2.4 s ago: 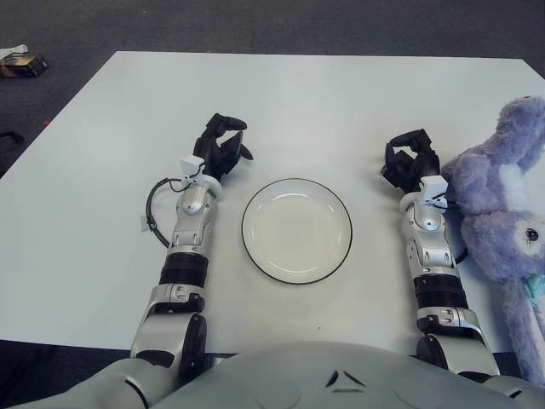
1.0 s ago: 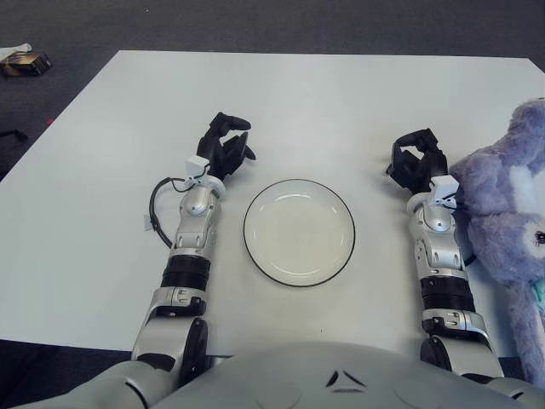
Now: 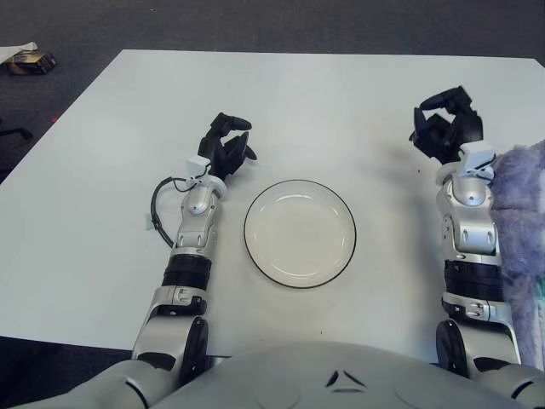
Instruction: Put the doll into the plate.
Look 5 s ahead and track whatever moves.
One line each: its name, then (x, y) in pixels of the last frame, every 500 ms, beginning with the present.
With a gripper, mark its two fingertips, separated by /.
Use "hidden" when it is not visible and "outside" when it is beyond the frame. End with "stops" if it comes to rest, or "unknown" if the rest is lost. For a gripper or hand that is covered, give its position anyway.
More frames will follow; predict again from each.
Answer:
purple plush rabbit doll: (519, 217) (522, 218) (521, 217) (520, 217) (520, 216) (520, 216) (517, 214) (512, 211) stops
left gripper: (248, 132)/(252, 127) (248, 132)/(252, 127) (249, 132)/(253, 127) (250, 132)/(253, 127) (250, 132)/(254, 128) (250, 132)/(254, 128) (249, 128)/(253, 124) (247, 123)/(253, 119) (250, 118)/(255, 115) (258, 109)/(263, 105) (262, 103)/(268, 100)
right gripper: (416, 109)/(420, 107) (427, 80)/(430, 78) (455, 37)/(459, 31) outside outside outside outside outside outside outside outside

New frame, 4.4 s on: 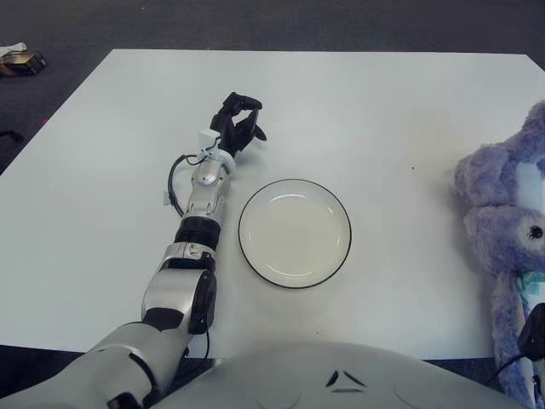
purple plush rabbit doll: (513, 212) (510, 210) (512, 211) (512, 212) (511, 210) (510, 210) (510, 210) (509, 209) (508, 209) (504, 207) (493, 202)
left gripper: (257, 110)/(261, 107) (262, 104)/(268, 101) (259, 102)/(266, 98) (258, 99)/(266, 96) (258, 97)/(267, 94) (259, 97)/(267, 94) (260, 97)/(267, 94) (260, 97)/(266, 93) (258, 96)/(262, 92) stops

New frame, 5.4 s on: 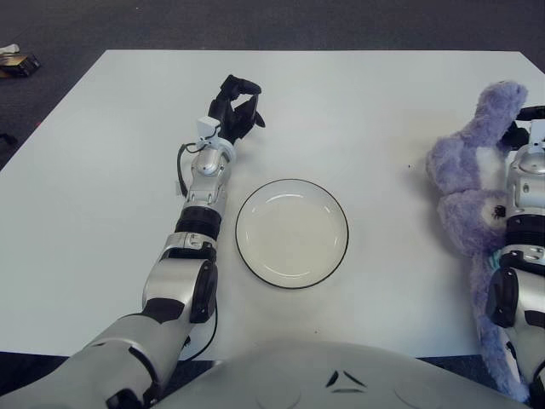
purple plush rabbit doll: (485, 197) (467, 187) (445, 176) (424, 169) (413, 167) (410, 168) (414, 168) (419, 166) stops
left gripper: (257, 95)/(261, 91) (257, 96)/(261, 92) (256, 98)/(261, 94) (255, 102)/(260, 98) (254, 105)/(259, 101) (253, 107)/(258, 102) (252, 107)/(257, 103) (253, 109)/(258, 105) (255, 110)/(260, 107) stops
right gripper: (508, 120)/(515, 115) (484, 110)/(490, 105) (455, 95)/(460, 93) (432, 74)/(438, 78) (416, 59)/(424, 68) (405, 56)/(414, 63) (421, 43)/(432, 49) (447, 47)/(461, 46) (458, 63)/(480, 56) (462, 86)/(488, 76) (448, 127)/(475, 118)

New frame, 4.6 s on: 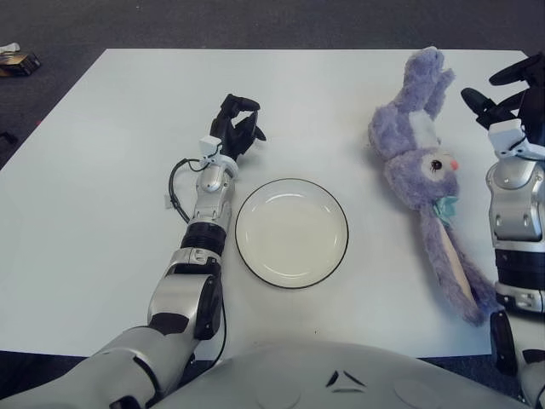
purple plush rabbit doll: (422, 165) (419, 164) (421, 165) (414, 166) (408, 167) (402, 167) (399, 164) (397, 164) (389, 158) (381, 152) (371, 146)
right gripper: (462, 91)/(490, 81) (445, 135)/(471, 127) (419, 164)/(449, 141) (405, 174)/(434, 144) (391, 185)/(420, 148) (377, 194)/(406, 151) (375, 190)/(401, 146) (371, 191)/(399, 149) (377, 192)/(394, 149) (383, 193)/(389, 149) (388, 191)/(382, 147)

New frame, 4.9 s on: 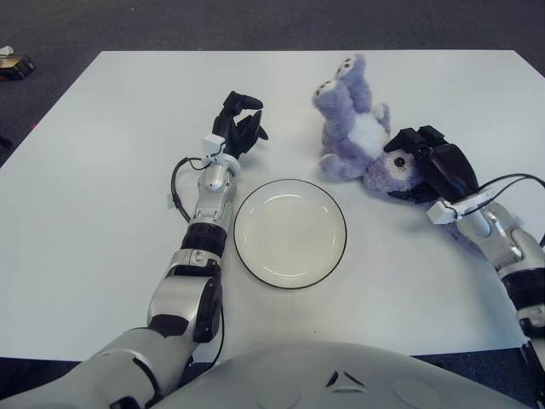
purple plush rabbit doll: (375, 147) (357, 138) (343, 132) (336, 129) (331, 122) (329, 109) (326, 100) (323, 104) (316, 130) (311, 147) (310, 167)
left gripper: (261, 111)/(263, 107) (263, 110)/(265, 104) (266, 113)/(268, 106) (268, 116)/(267, 106) (264, 117)/(263, 107) (245, 115)/(244, 109) (223, 111)/(221, 107) (215, 110)/(213, 107) (218, 107)/(215, 105) (224, 109)/(222, 105) (227, 107)/(224, 102)
right gripper: (388, 193)/(385, 149) (385, 181)/(373, 137) (378, 171)/(362, 129) (371, 167)/(354, 126) (368, 163)/(351, 122) (369, 156)/(353, 111) (369, 154)/(354, 105) (366, 160)/(352, 112) (364, 183)/(346, 137) (366, 199)/(344, 150) (373, 215)/(343, 165)

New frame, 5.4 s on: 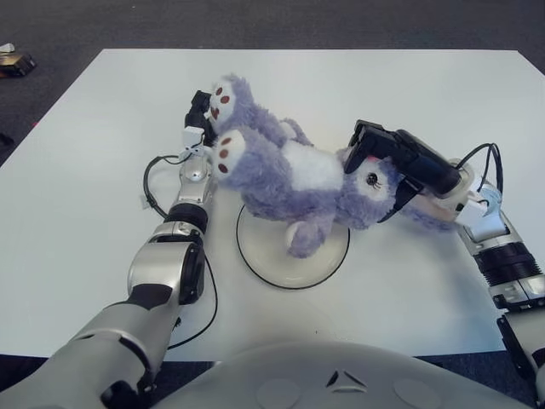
purple plush rabbit doll: (313, 176) (312, 190) (310, 202) (309, 212) (309, 214) (305, 215) (300, 212) (298, 210) (298, 208) (299, 210) (301, 212)
left gripper: (229, 107)/(227, 101) (234, 104)/(231, 100) (238, 103)/(235, 100) (240, 103)/(237, 100) (241, 102)/(238, 99) (243, 102)/(240, 100) (246, 104)/(243, 101) stops
right gripper: (378, 222)/(346, 172) (383, 235)/(347, 185) (380, 246)/(344, 196) (381, 255)/(343, 205) (379, 257)/(342, 208) (375, 259)/(338, 209) (371, 258)/(328, 203) (370, 256)/(311, 190) (369, 254)/(308, 182) (378, 249)/(314, 174) (397, 234)/(331, 153)

